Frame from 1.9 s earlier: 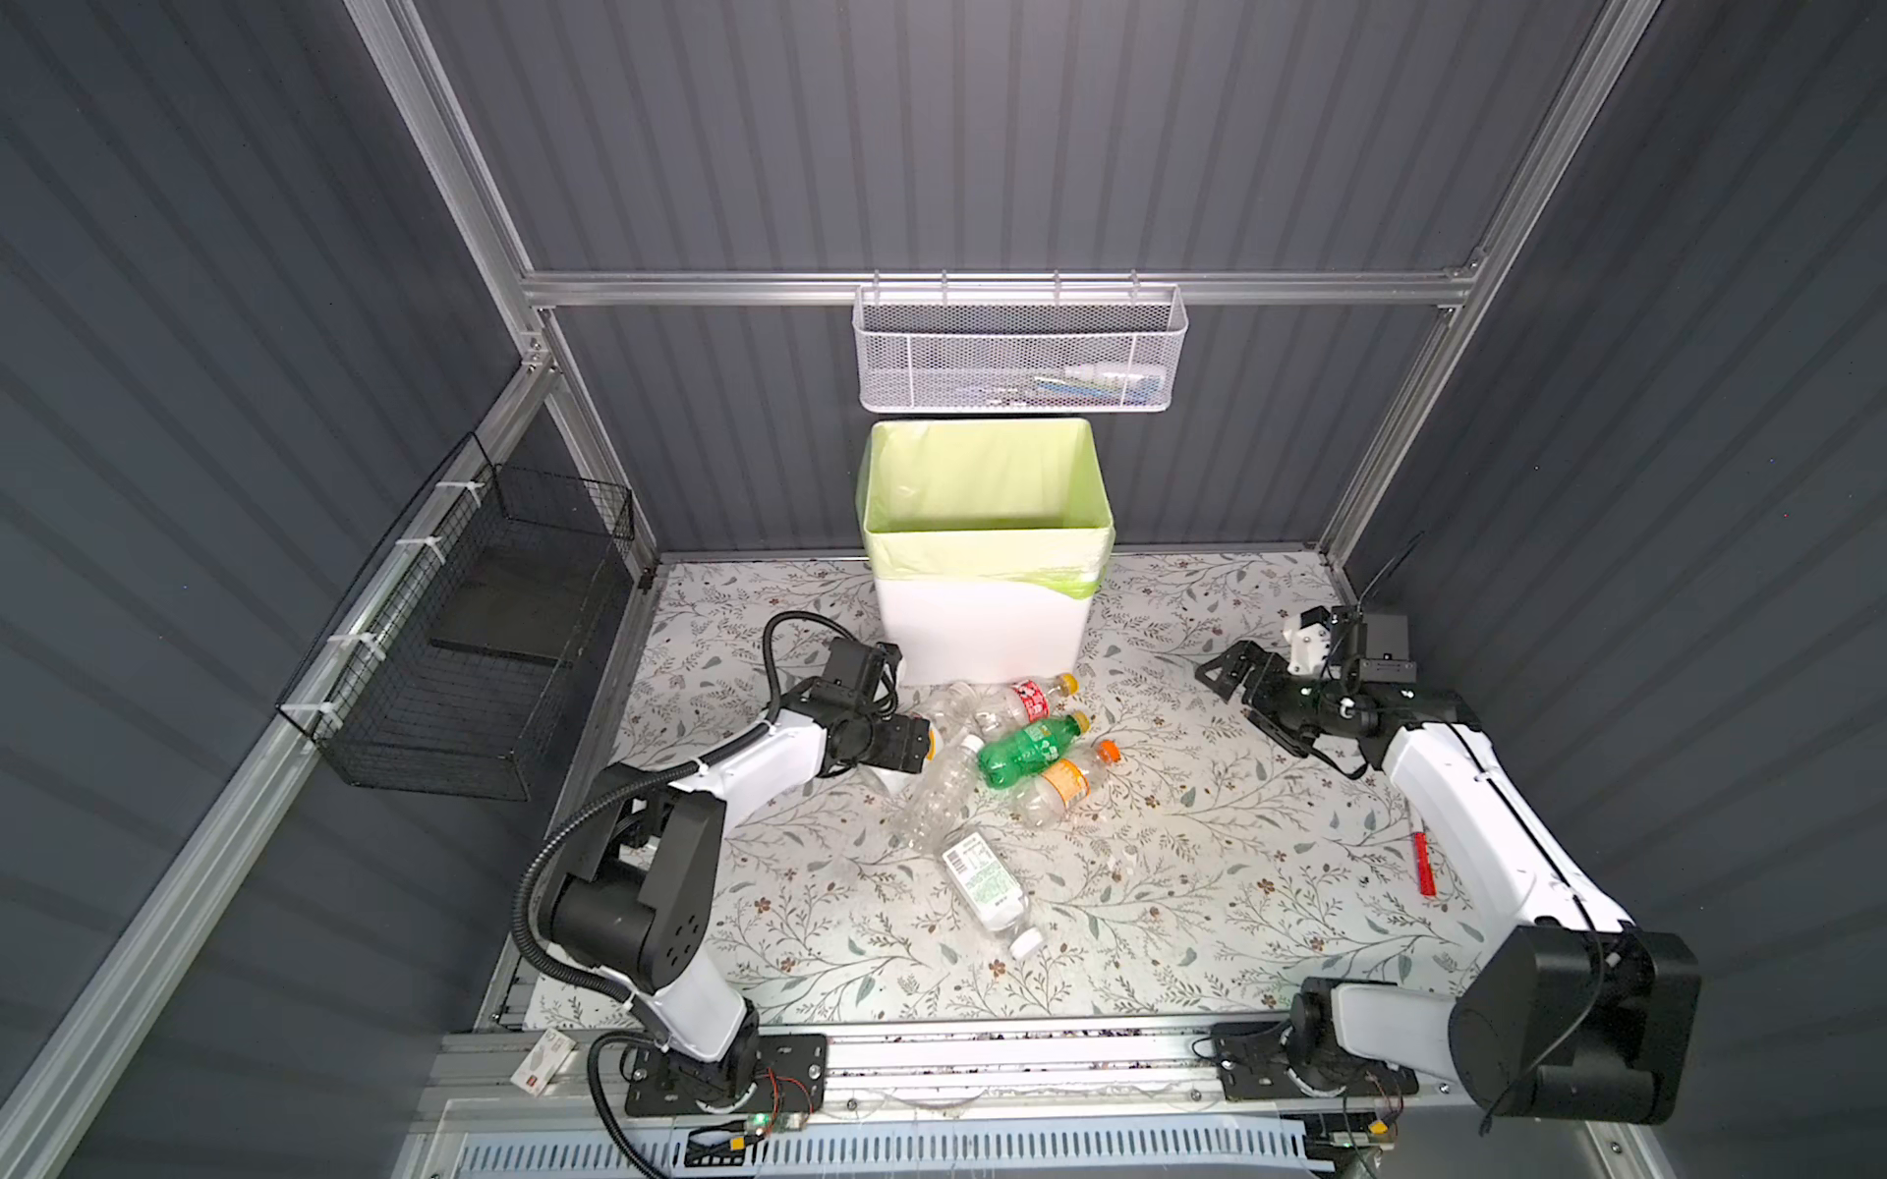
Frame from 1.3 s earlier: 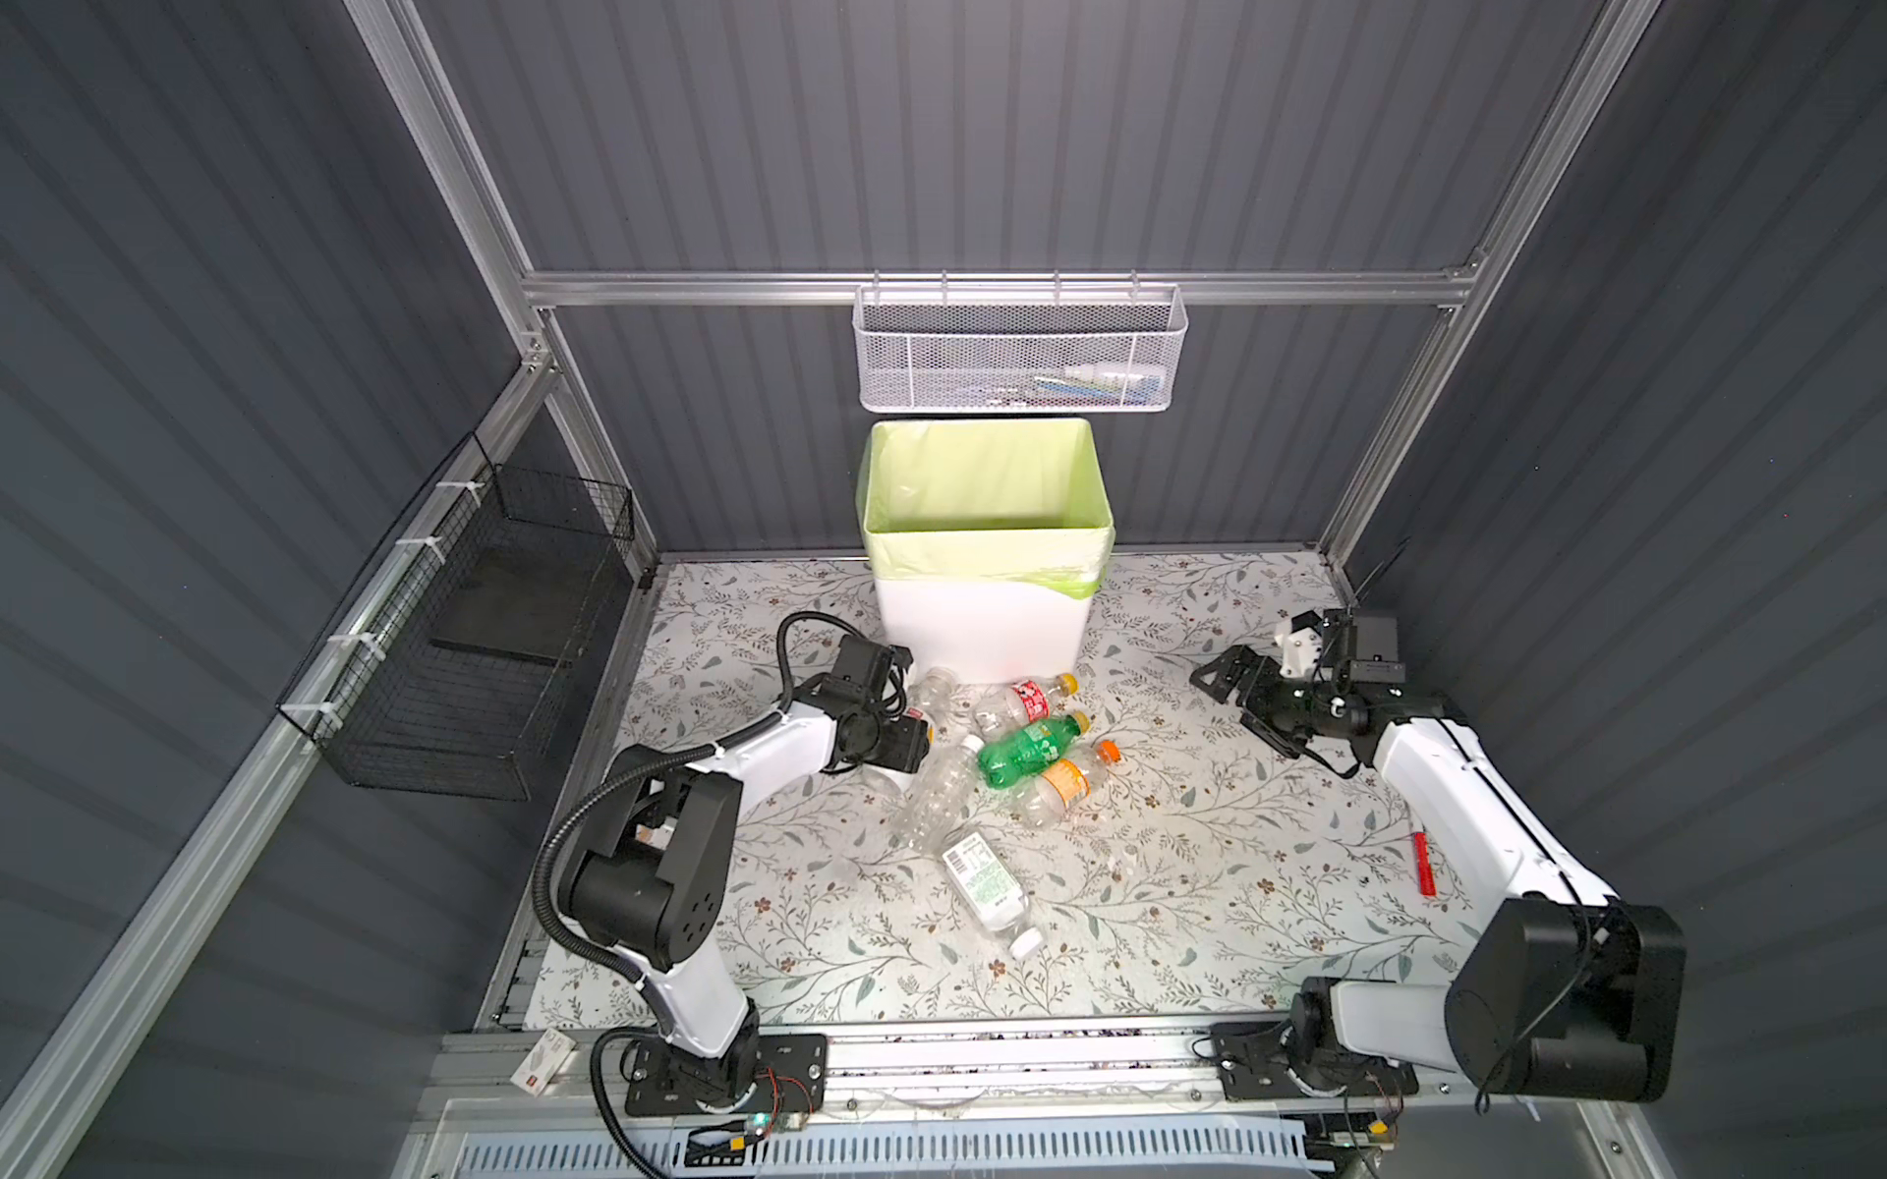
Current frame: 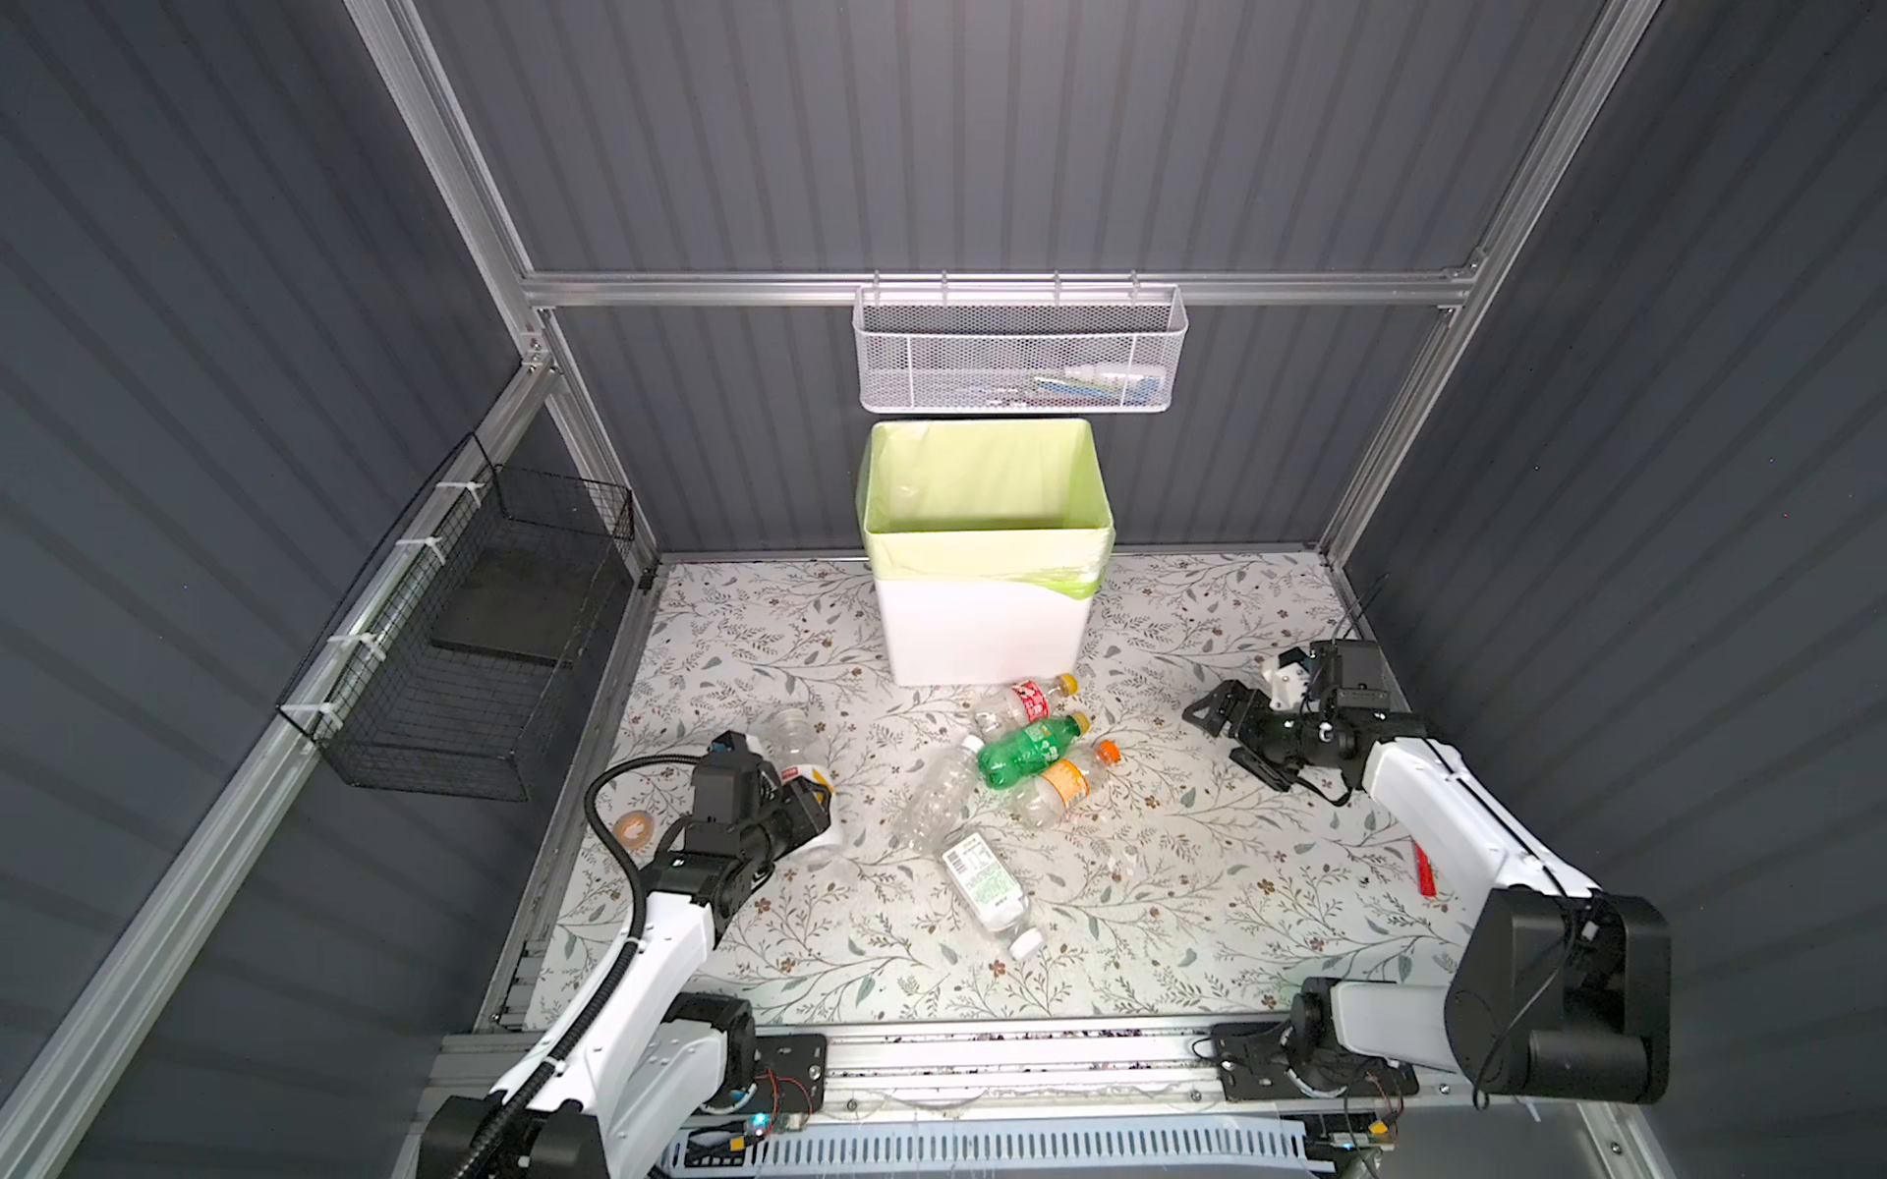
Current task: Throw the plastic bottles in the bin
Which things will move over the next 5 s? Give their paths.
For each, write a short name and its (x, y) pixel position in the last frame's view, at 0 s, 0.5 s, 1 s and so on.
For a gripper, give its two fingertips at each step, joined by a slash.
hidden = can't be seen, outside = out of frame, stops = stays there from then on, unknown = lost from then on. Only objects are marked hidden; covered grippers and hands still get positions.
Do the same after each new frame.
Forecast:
clear bottle with white and yellow label: (796, 781) (839, 307) (983, 484) (977, 518) (949, 522) stops
orange label bottle: (1064, 781) (1064, 781) (1064, 781) (1064, 781) (1064, 782) (1062, 784) (1118, 791) (1188, 799) (1151, 589) (1018, 521) (994, 528)
left gripper: (814, 781)/(829, 822) (873, 346)/(864, 416) (868, 417)/(866, 478) (829, 531)/(834, 588) (830, 651)/(836, 703) (839, 661)/(842, 712) (844, 678)/(848, 726) (849, 696)/(855, 743) (887, 718)/(882, 767) (926, 766)/(902, 814) (989, 848)/(949, 880)
right gripper: (1185, 713)/(1232, 758) (1176, 705)/(1220, 749) (1160, 717)/(1207, 759) (1123, 733)/(1171, 774) (1081, 746)/(1123, 793) (1074, 748)/(1104, 793) (1128, 759)/(1157, 805) (1197, 772)/(1229, 819) (1164, 547)/(1203, 599) (1162, 485)/(1203, 545) (1202, 609)/(1250, 661)

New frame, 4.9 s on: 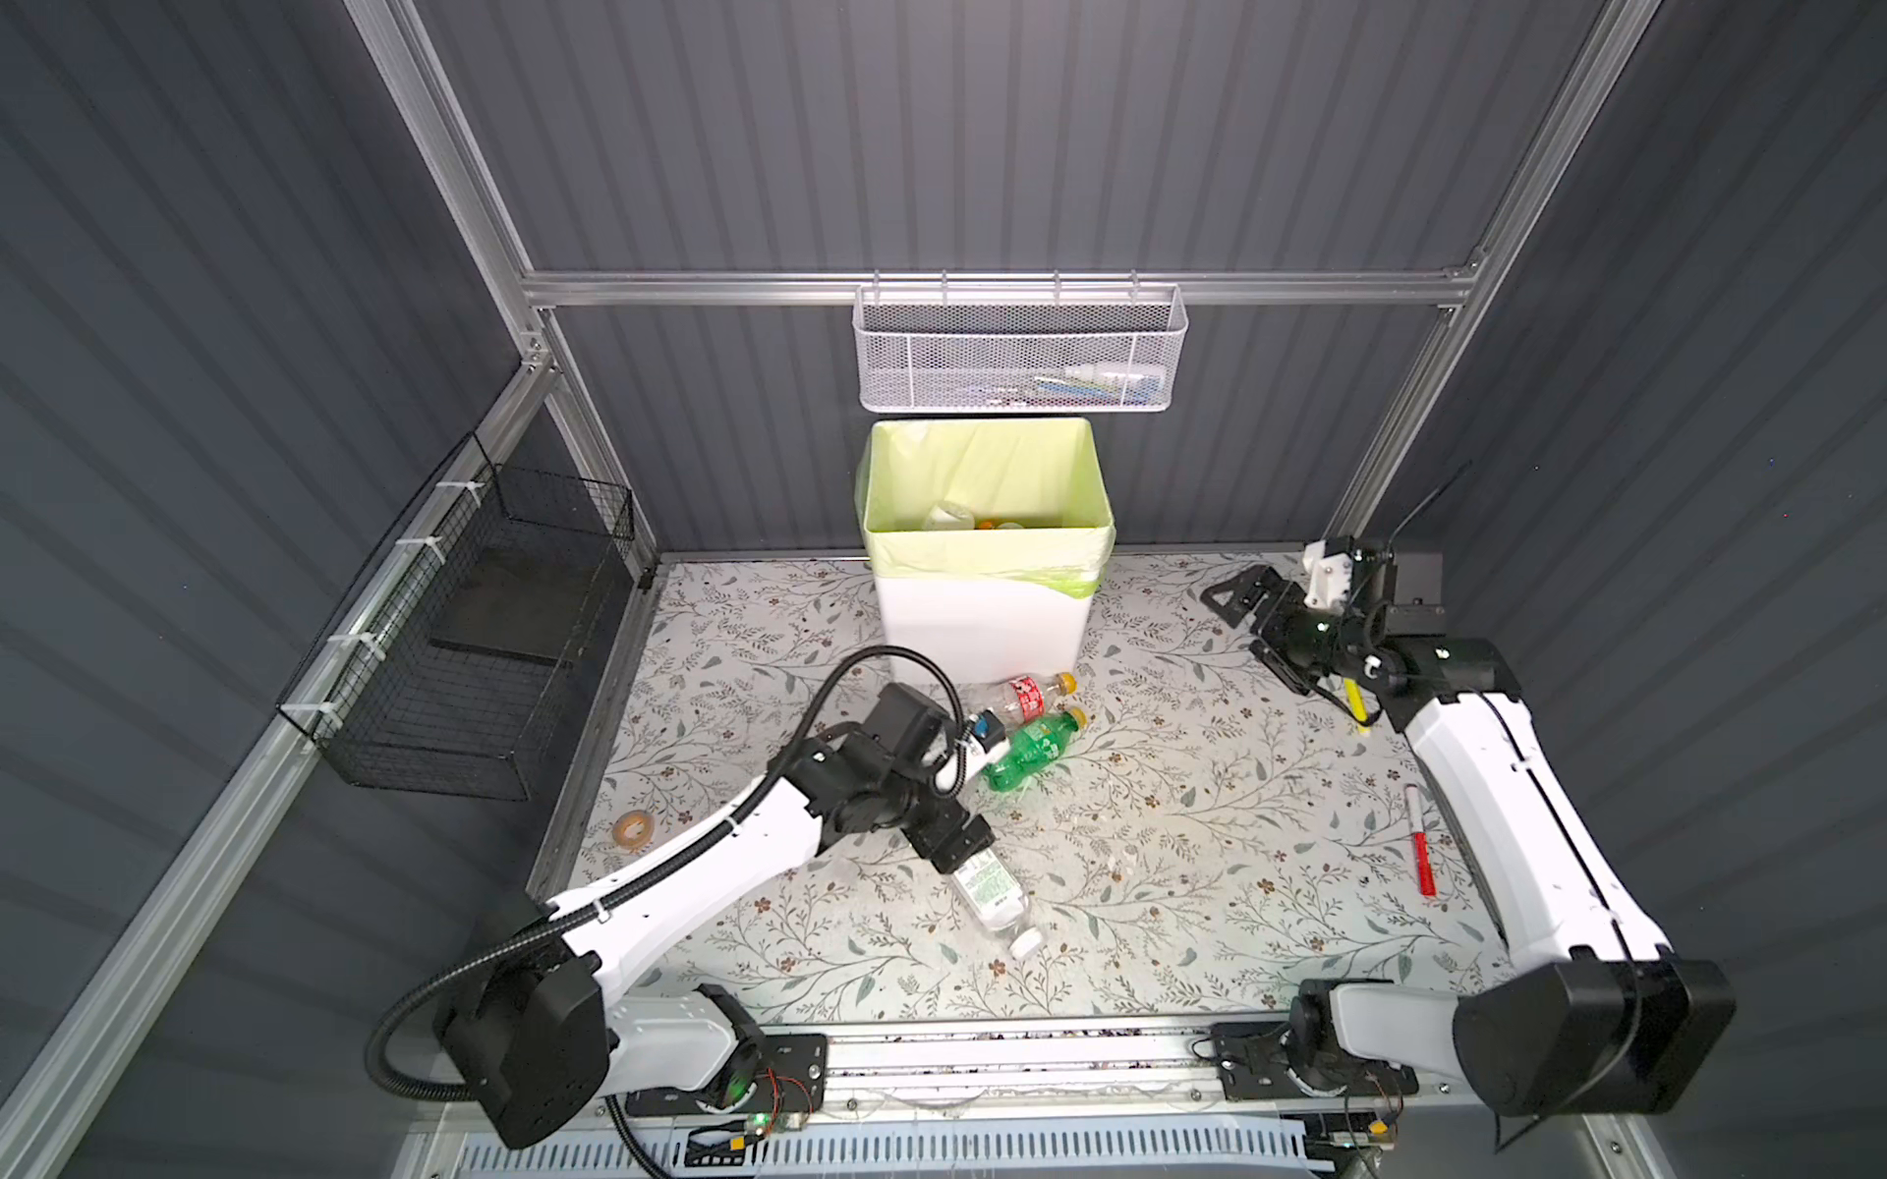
clear bottle with pale green label: (988, 887) (988, 887) (994, 887) (1000, 884) (1005, 881) (1007, 881) (1014, 879) (978, 804) (808, 725) (790, 719) (985, 363)
left gripper: (988, 831)/(952, 870) (997, 914)/(938, 923) (991, 928)/(935, 923) (1017, 897)/(961, 903) (1036, 883)/(979, 898) (1015, 912)/(953, 914) (1017, 903)/(957, 901) (989, 826)/(939, 852) (831, 737)/(829, 793) (817, 707)/(817, 760) (885, 333)/(870, 404)
right gripper: (1203, 595)/(1250, 648) (1197, 666)/(1247, 713) (1197, 678)/(1244, 725) (1199, 680)/(1246, 727) (1200, 681)/(1247, 728) (1197, 690)/(1244, 737) (1195, 692)/(1240, 739) (1194, 693)/(1238, 740) (1194, 693)/(1238, 740) (1188, 702)/(1232, 752) (1168, 699)/(1215, 746)

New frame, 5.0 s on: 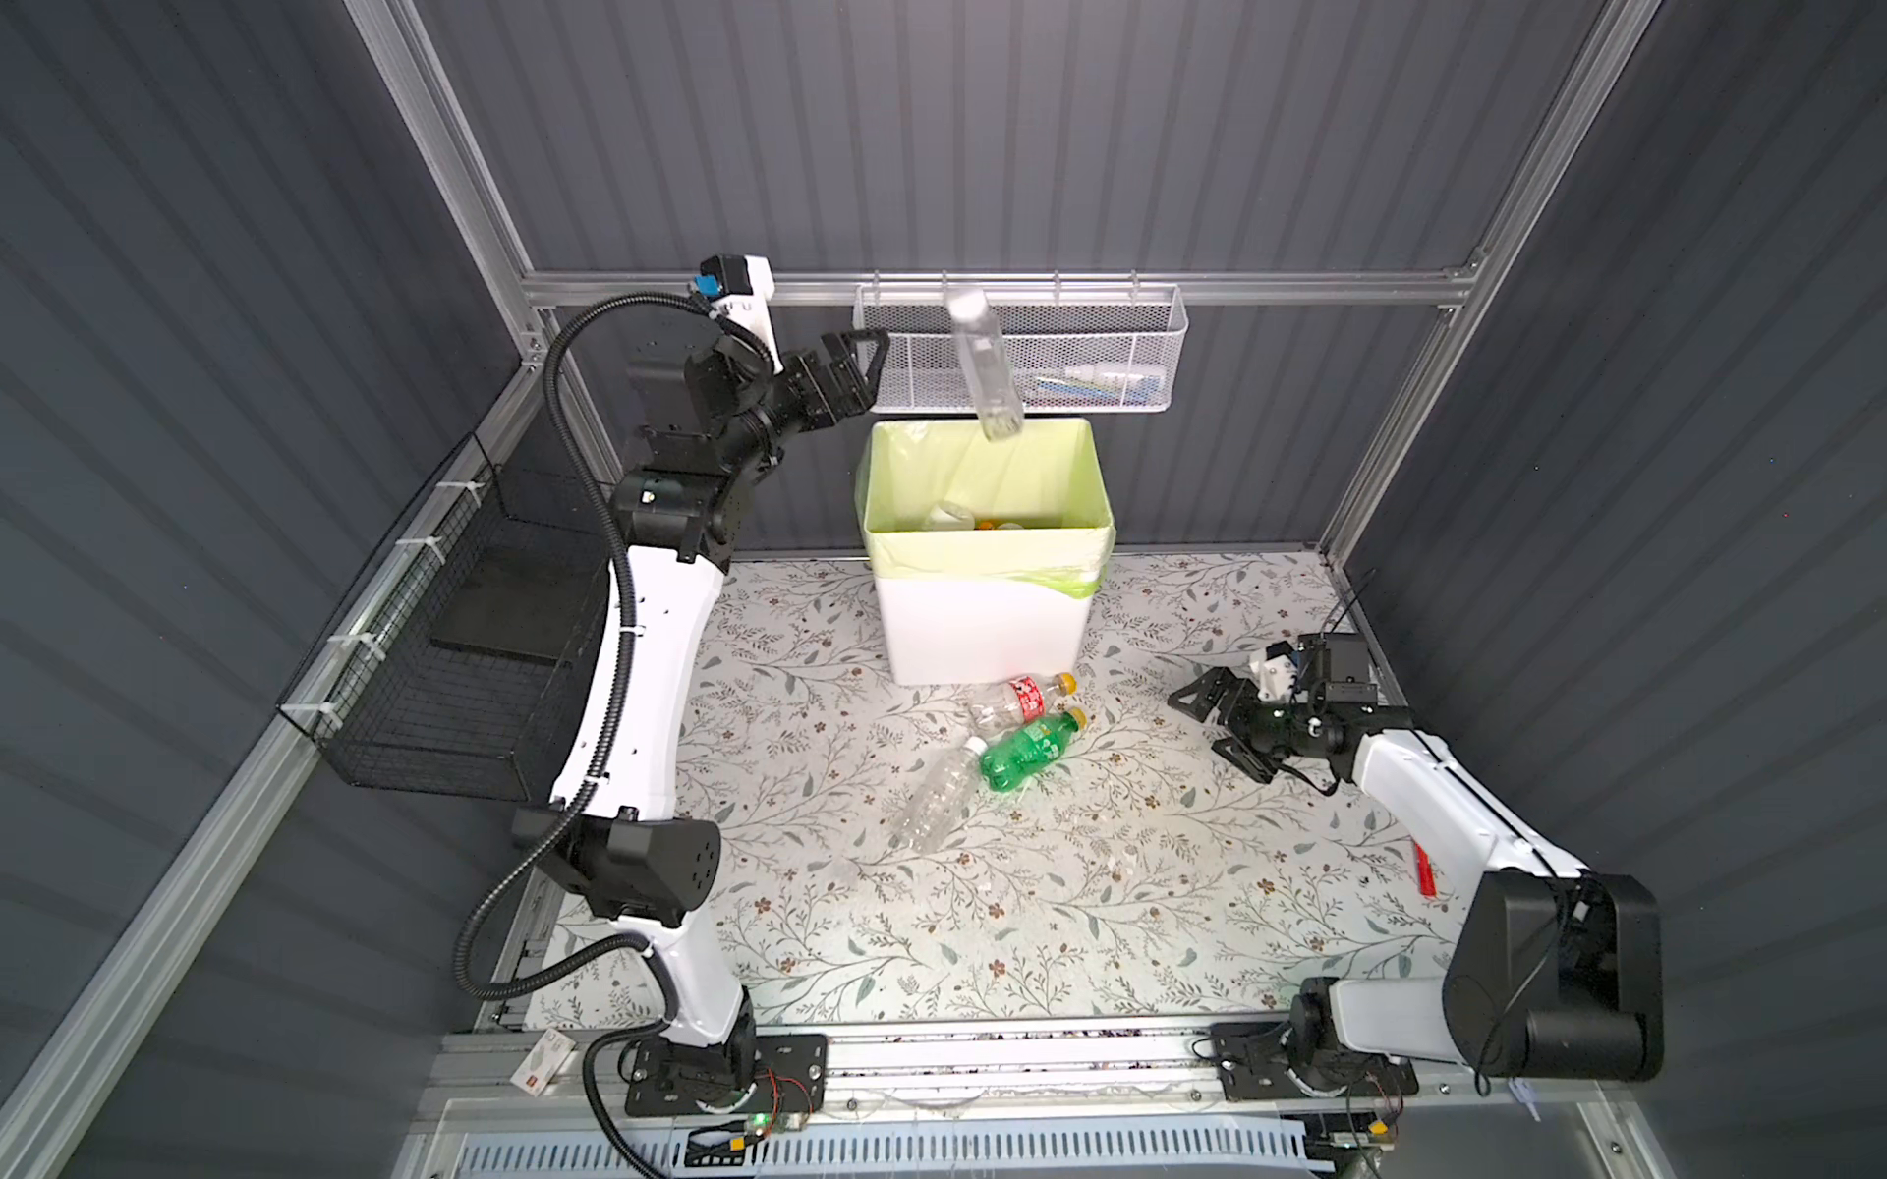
clear bottle with pale green label: (985, 363) (1005, 456) (1017, 513) stops
green bottle: (1029, 749) (1029, 749) (1029, 749) (1029, 751) (1050, 761) (1113, 790) (1184, 789) (1107, 607) hidden hidden hidden
left gripper: (885, 333)/(870, 404) (862, 525)/(859, 584) (843, 660)/(846, 712) (814, 692)/(825, 742) (808, 688)/(823, 740) (818, 691)/(832, 744) (841, 702)/(849, 753) (876, 719)/(877, 773) (907, 738)/(901, 794) (954, 780)/(939, 833) (983, 792)/(963, 842)
right gripper: (1168, 699)/(1215, 746) (1127, 713)/(1176, 759) (1073, 717)/(1119, 764) (1016, 715)/(1057, 766) (1026, 735)/(1072, 780) (1086, 766)/(1136, 814) (1175, 760)/(1225, 808) (1183, 550)/(1233, 606) (1191, 503)/(1228, 560) (1201, 634)/(1251, 675) (1207, 693)/(1260, 732)

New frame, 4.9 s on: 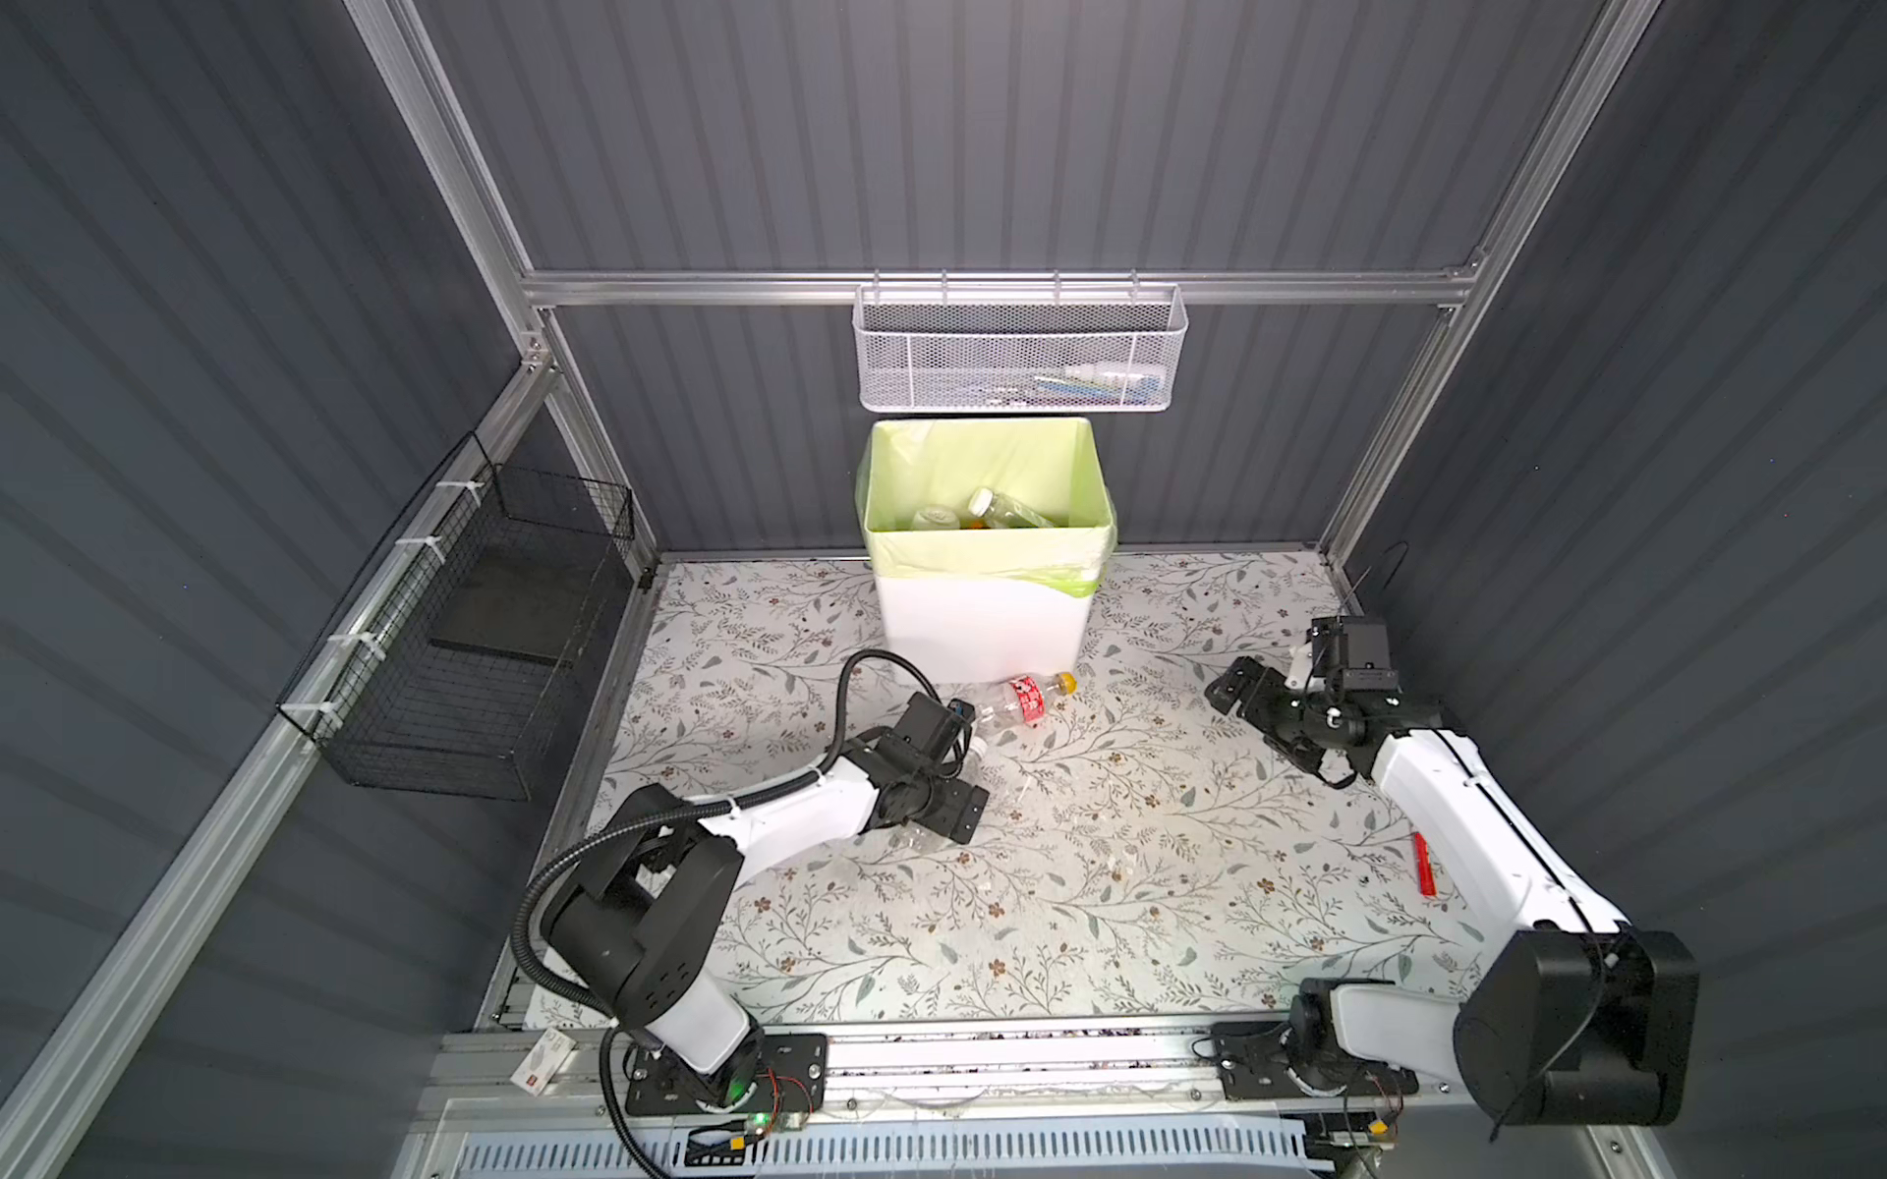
clear unlabelled bottle: (940, 793) (938, 793) (909, 805) (917, 676) (1041, 509) stops
red label bottle with yellow cap: (1020, 702) (1020, 702) (1020, 702) (1020, 702) (1020, 702) (1020, 702) (1020, 702) (1020, 702) (1024, 703) (1067, 722) (1174, 764)
left gripper: (985, 793)/(964, 843) (972, 787)/(954, 837) (932, 810)/(919, 861) (943, 693)/(935, 746) (936, 401)/(939, 479) (867, 528)/(874, 596) (837, 665)/(848, 720) (849, 695)/(859, 746) (856, 701)/(865, 751) stops
right gripper: (1206, 693)/(1259, 731) (1212, 697)/(1263, 737) (1211, 704)/(1263, 745) (1205, 713)/(1258, 756) (1208, 716)/(1261, 760) (1161, 713)/(1214, 751) (1072, 691)/(1117, 734) (1009, 676)/(1048, 725) (1003, 683)/(1040, 729) (1041, 707)/(1076, 752) (1156, 744)/(1189, 791)

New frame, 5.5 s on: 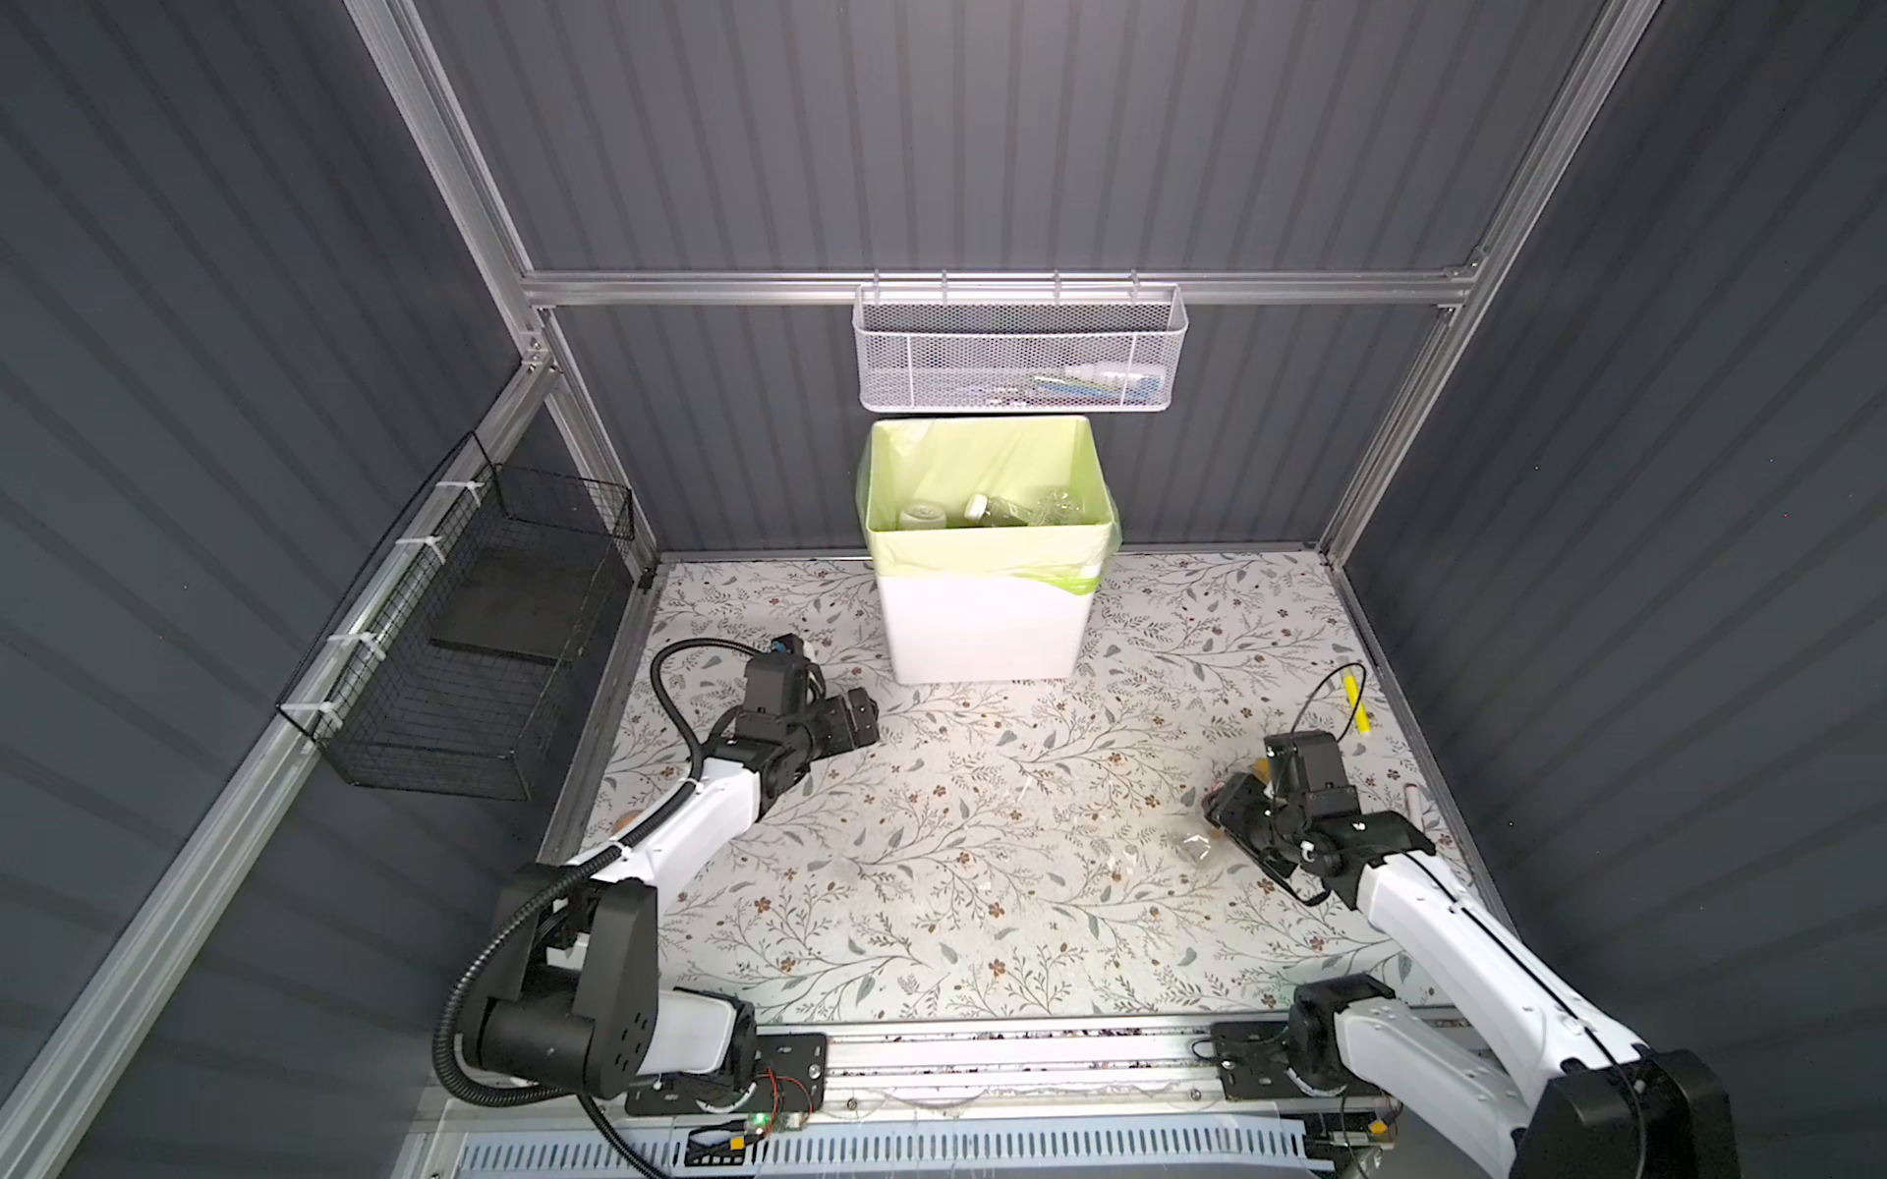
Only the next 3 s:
red label bottle with yellow cap: (1227, 814) (1086, 627) (1006, 518) stops
left gripper: (870, 693)/(876, 743) (877, 696)/(881, 748) (872, 693)/(876, 746) (843, 695)/(848, 746) (807, 720)/(813, 767) stops
right gripper: (1209, 802)/(1241, 846) (1166, 612)/(1201, 667) (1171, 553)/(1202, 606) (1239, 684)/(1263, 719) (1264, 723)/(1269, 761) (1250, 701)/(1242, 747) (1241, 696)/(1235, 743)

